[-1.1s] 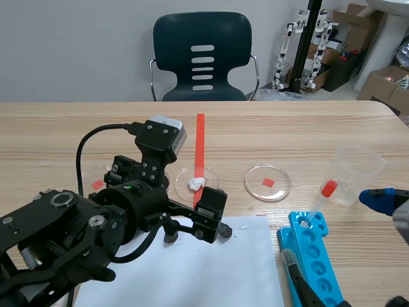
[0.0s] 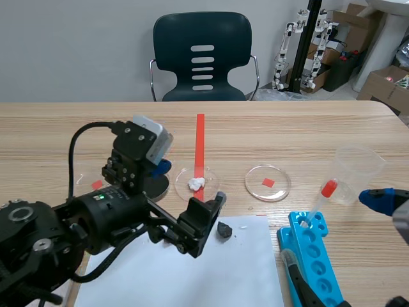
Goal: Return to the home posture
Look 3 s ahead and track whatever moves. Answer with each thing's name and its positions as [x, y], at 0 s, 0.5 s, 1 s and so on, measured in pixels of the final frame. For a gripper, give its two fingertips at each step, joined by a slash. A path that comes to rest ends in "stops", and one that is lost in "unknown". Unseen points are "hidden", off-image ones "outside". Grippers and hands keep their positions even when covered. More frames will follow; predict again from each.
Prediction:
robot's left gripper: [171, 169]/[219, 195] [126, 158]/[174, 197] [104, 170]/[156, 235] [89, 180]/[146, 247] stops

